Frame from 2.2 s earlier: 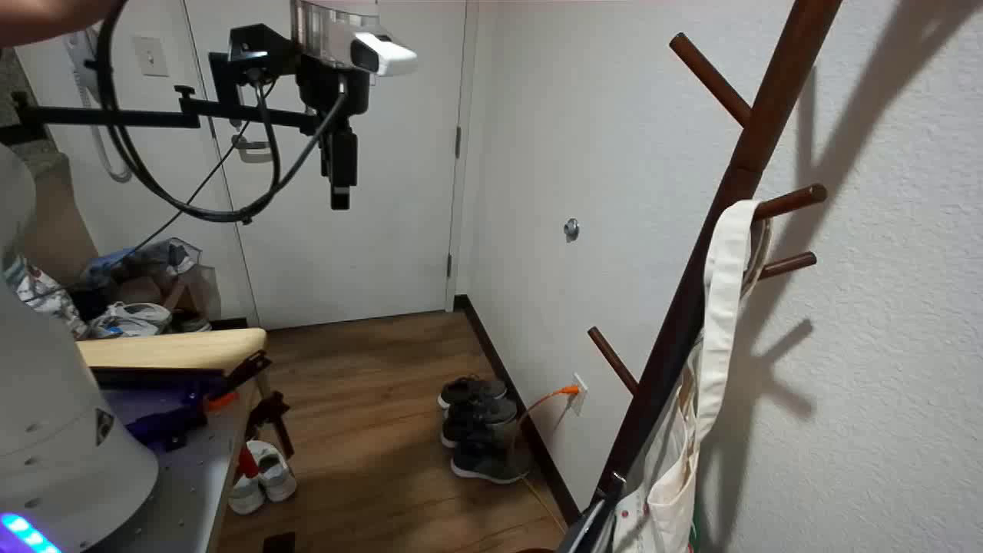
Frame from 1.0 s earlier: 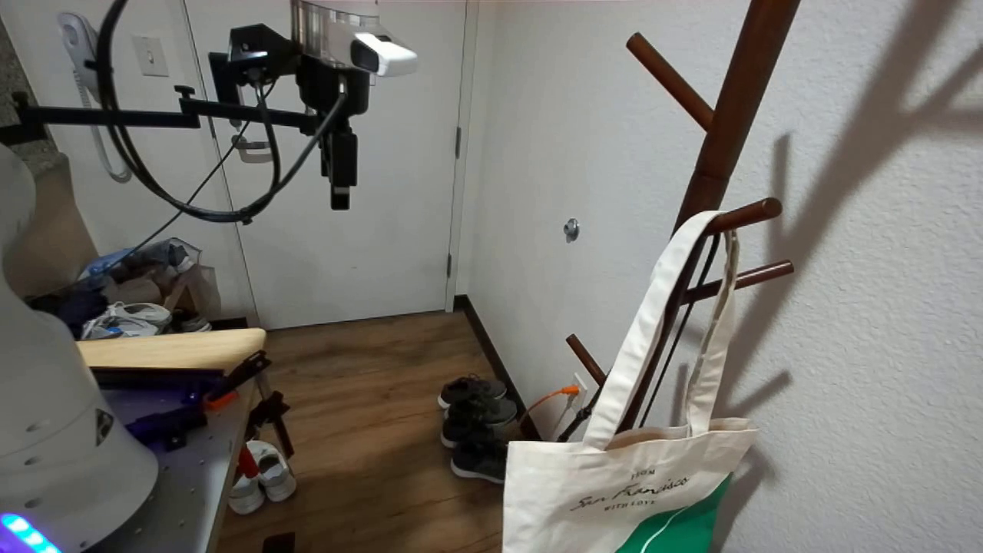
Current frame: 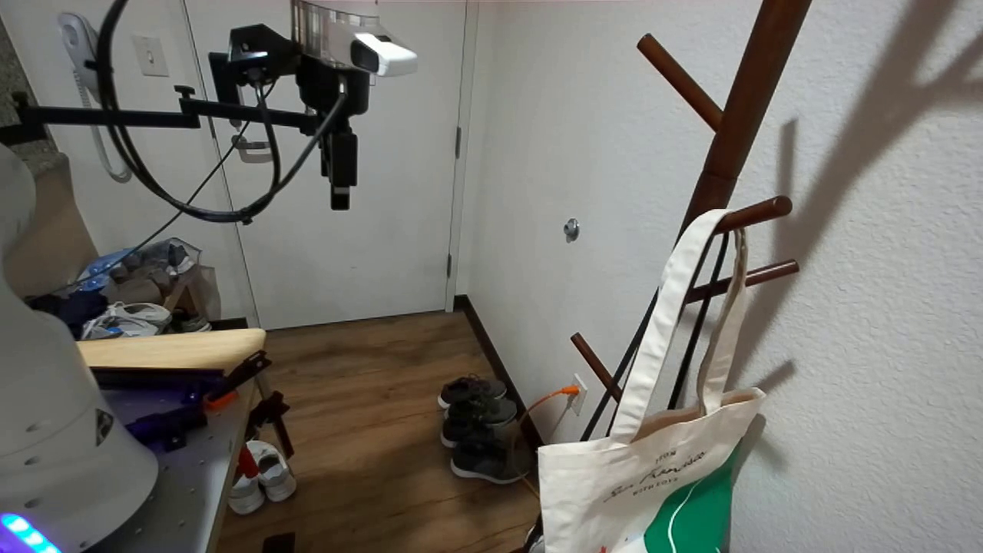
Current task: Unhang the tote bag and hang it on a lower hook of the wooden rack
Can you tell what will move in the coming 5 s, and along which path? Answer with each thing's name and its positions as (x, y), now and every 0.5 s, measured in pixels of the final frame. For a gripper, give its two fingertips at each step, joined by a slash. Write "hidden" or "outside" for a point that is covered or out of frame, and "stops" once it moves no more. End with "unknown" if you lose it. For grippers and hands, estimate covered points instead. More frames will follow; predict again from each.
gripper: (340, 208)/(331, 179) (351, 216)/(342, 189) (381, 232)/(369, 214) (425, 216)/(396, 202) (444, 213)/(410, 202) (579, 227)/(507, 221) (624, 244)/(548, 235) (675, 221)/(597, 218) (698, 246)/(629, 233) (715, 266)/(645, 252) (711, 276)/(654, 266)

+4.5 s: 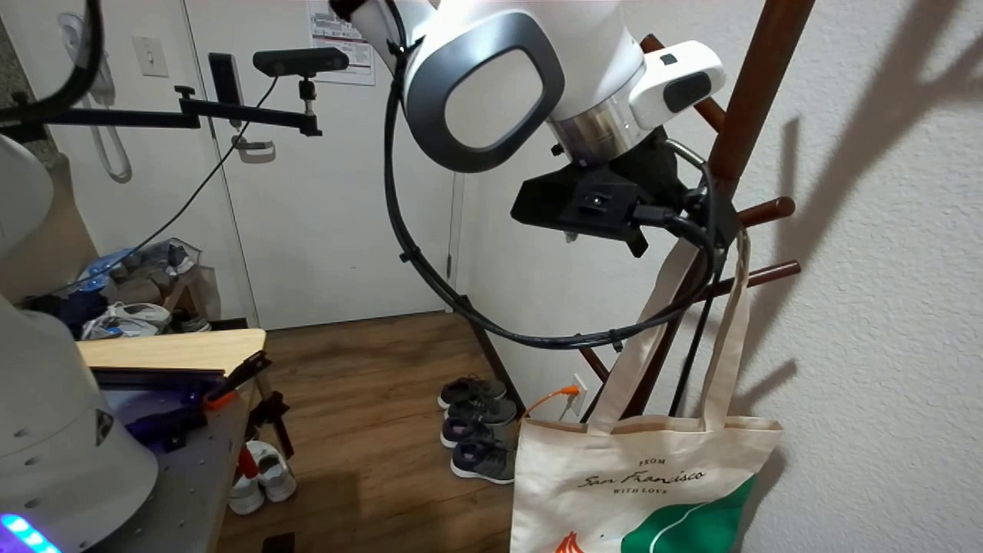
cream canvas tote bag: (645, 469) (646, 469) (644, 468) (645, 468) (646, 469) (644, 468) (646, 467) (650, 467) (656, 467) (662, 466) (667, 466)
gripper: (715, 267)/(645, 253) (711, 276)/(656, 266) (719, 240)/(697, 238) (704, 252)/(695, 251) (719, 259)/(672, 255) (739, 252)/(658, 252) (722, 249)/(645, 246) (740, 245)/(666, 250) (729, 243)/(694, 244) (723, 243)/(719, 243) (755, 240)/(750, 240)

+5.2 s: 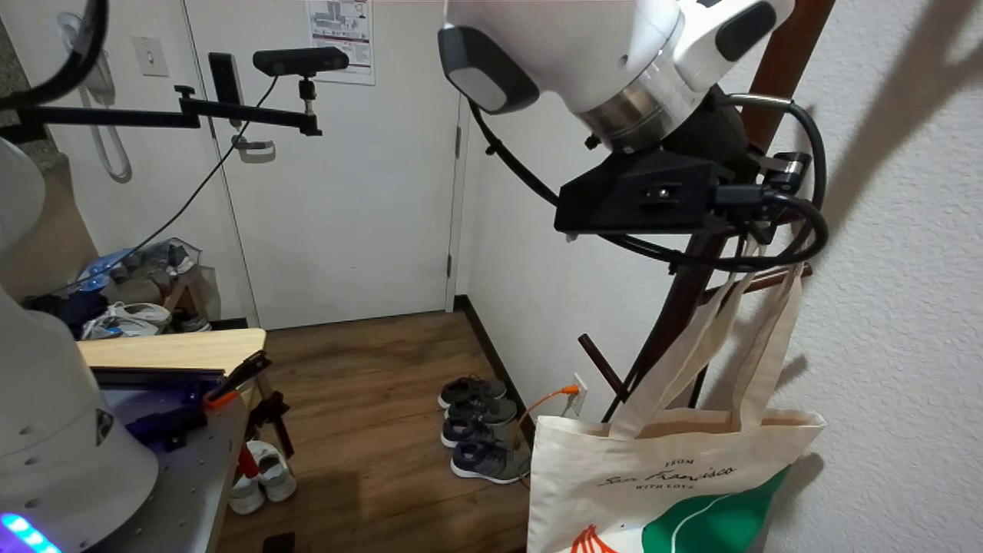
cream canvas tote bag: (670, 465) (694, 484) (715, 499) (692, 497) (586, 487) (523, 468) (519, 457) (551, 461) (571, 478) (560, 477) (553, 472)
dark wooden coat rack: (693, 283) (688, 282) (683, 281) (684, 281) (685, 281) (684, 281) (687, 282) (714, 287) (713, 286) (701, 284) (693, 283)
gripper: (766, 236)/(761, 236) (809, 216)/(802, 217) (896, 187)/(888, 189) (748, 188)/(744, 189) (621, 250)/(618, 250) (588, 268)/(585, 268) (590, 267)/(587, 267) (654, 291)/(651, 290) (652, 296)/(650, 296) stops

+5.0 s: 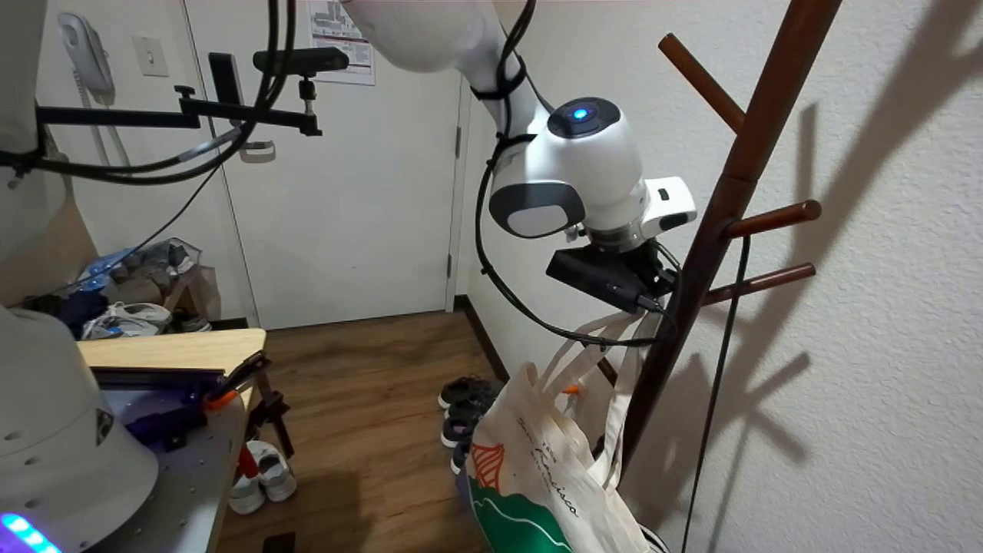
cream canvas tote bag: (553, 472) (548, 469) (539, 472) (536, 468) (533, 465) (531, 467) (526, 471) (527, 471) (542, 483) (548, 490) (547, 490)
gripper: (649, 301)/(646, 300) (649, 304)/(647, 303) (631, 316)/(629, 315) (594, 322)/(593, 321) (610, 313)/(609, 311) (617, 316)/(617, 314) (608, 319)/(608, 318) (597, 339)/(597, 338) (619, 366)/(619, 365) (626, 366)/(622, 360) (612, 361)/(592, 349)

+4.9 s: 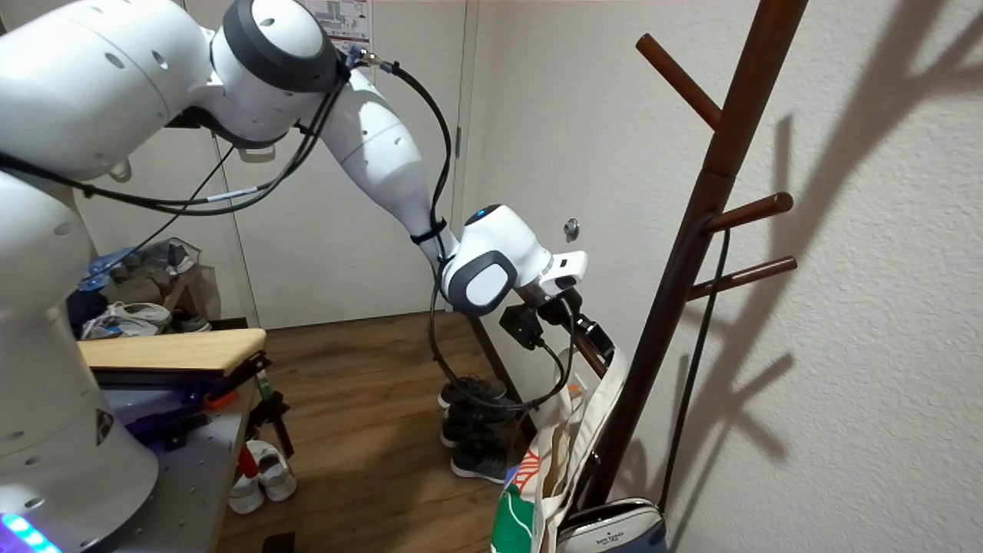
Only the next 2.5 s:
cream canvas tote bag: (545, 490) (554, 488) (547, 482) (550, 493) (553, 504) (553, 510)
gripper: (613, 361)/(596, 350) (598, 354)/(568, 343) (580, 325)/(543, 318) (574, 305)/(522, 297) (550, 288)/(491, 280) (567, 309)/(511, 298)

